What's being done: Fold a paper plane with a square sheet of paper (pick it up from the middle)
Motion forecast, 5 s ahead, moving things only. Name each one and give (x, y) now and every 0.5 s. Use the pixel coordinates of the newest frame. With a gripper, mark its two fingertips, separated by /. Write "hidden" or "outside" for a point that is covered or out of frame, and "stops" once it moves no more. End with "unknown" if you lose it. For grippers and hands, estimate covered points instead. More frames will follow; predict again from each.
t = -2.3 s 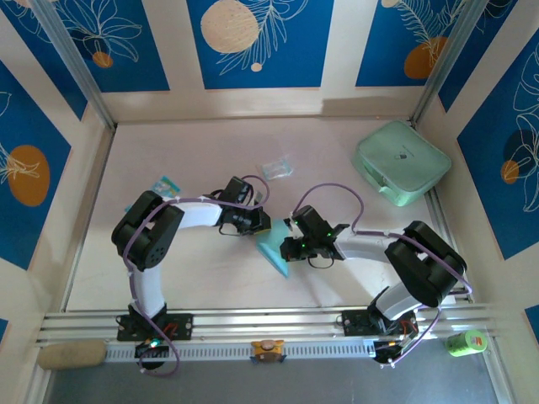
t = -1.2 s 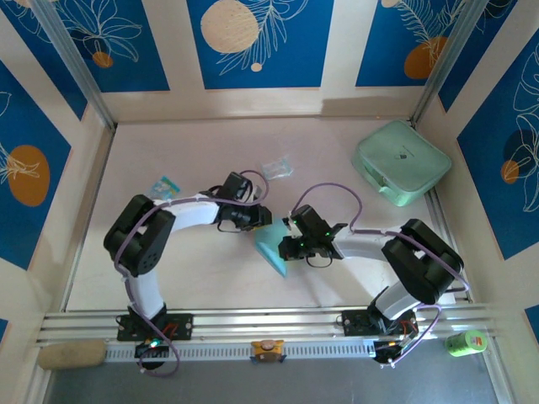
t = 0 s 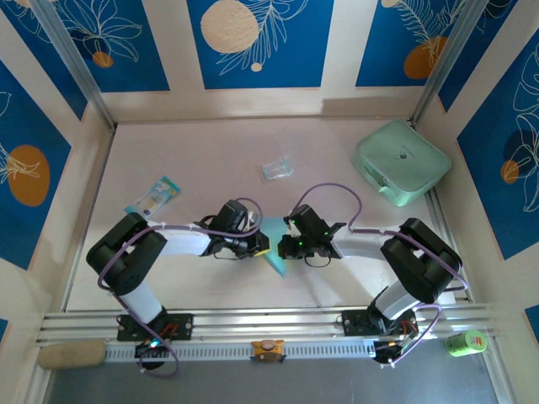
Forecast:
robot's right gripper: (282, 251)/(282, 251) (281, 251)/(282, 251) (278, 246)/(283, 246) (268, 265)/(269, 265) (270, 265)/(270, 265) (275, 269)/(276, 269) (280, 275)/(280, 275) (276, 266)/(277, 266) (271, 265)/(272, 265) (277, 269)/(277, 269) (276, 269)/(276, 269)

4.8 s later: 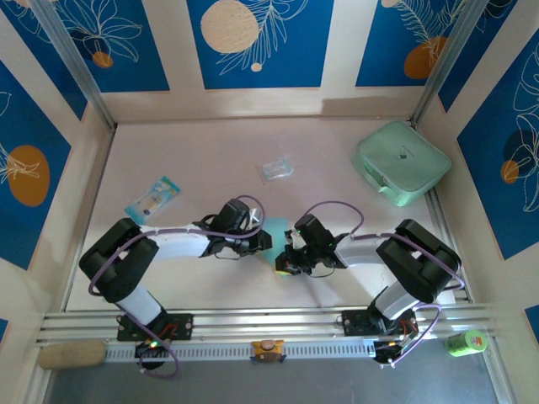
robot's left gripper: (270, 247)/(272, 246) (269, 253)/(271, 253) (264, 247)/(266, 246) (255, 243)/(257, 242) (255, 236)/(258, 234) (261, 247)/(262, 246) (261, 246)/(262, 246) (261, 246)/(262, 246) (261, 246)/(262, 245) (260, 246)/(261, 245) (256, 249)/(258, 248)
robot's right gripper: (276, 269)/(276, 269) (276, 269)/(276, 269) (276, 269)/(276, 269) (276, 269)/(276, 269) (276, 269)/(276, 269) (276, 266)/(276, 266) (264, 256)/(264, 256) (272, 262)/(272, 262) (267, 259)/(267, 259) (289, 278)/(289, 278) (286, 257)/(290, 258)

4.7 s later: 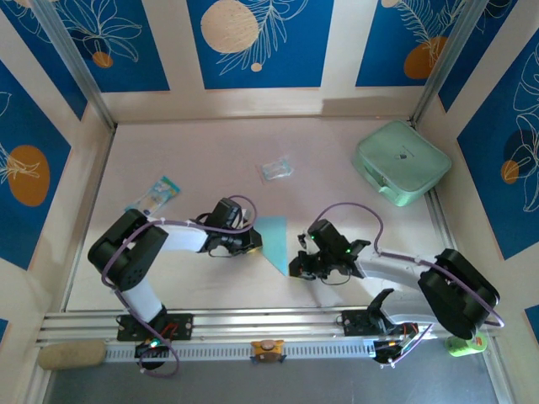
light blue paper sheet: (272, 241) (269, 241) (266, 241) (265, 242) (265, 242) (265, 241) (265, 241) (265, 241) (262, 240) (258, 240) (257, 239)
robot's left gripper: (260, 246)/(261, 245) (252, 248)/(258, 244) (237, 240)/(247, 235) (238, 244)/(247, 239) (238, 247)/(248, 241) (240, 245)/(250, 240) (245, 238)/(255, 231) (251, 237)/(256, 233) (248, 236)/(248, 236) (243, 236)/(246, 234) (248, 235)/(252, 231)
robot's right gripper: (290, 273)/(291, 273) (285, 254)/(293, 256) (278, 250)/(286, 252) (277, 247)/(282, 248) (278, 243)/(284, 245) (280, 245)/(281, 245) (282, 242)/(282, 242) (281, 241)/(282, 241) (285, 238)/(296, 240) (286, 241)/(298, 241) (272, 263)/(280, 254)

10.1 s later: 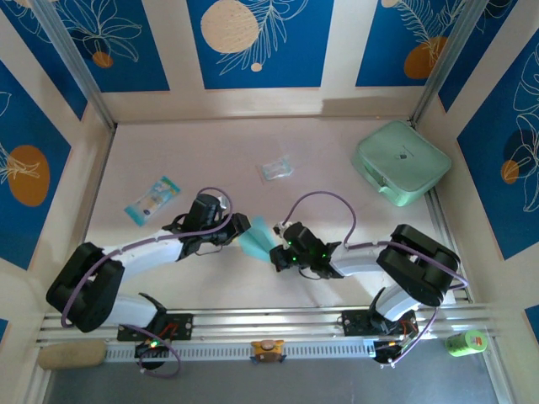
robot's left gripper: (242, 231)/(250, 226) (250, 232)/(252, 231) (258, 234)/(258, 233) (256, 240)/(256, 240) (256, 241)/(256, 241) (256, 242)/(256, 242) (255, 242)/(255, 242) (260, 232)/(261, 231) (265, 232)/(265, 232) stops

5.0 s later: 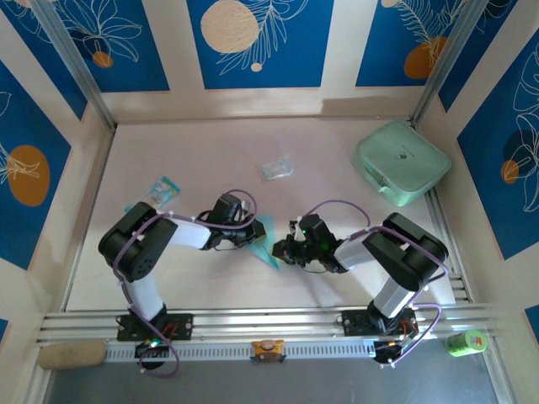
robot's right gripper: (272, 253)/(272, 253) (271, 253)/(272, 254) (273, 258)/(274, 258) (275, 260)/(276, 261) (277, 263)/(277, 263) (278, 266)/(279, 266) (281, 269)/(281, 270) (281, 270)/(282, 270) (284, 272)/(285, 273) (274, 254)/(274, 254) (270, 258)/(270, 258)

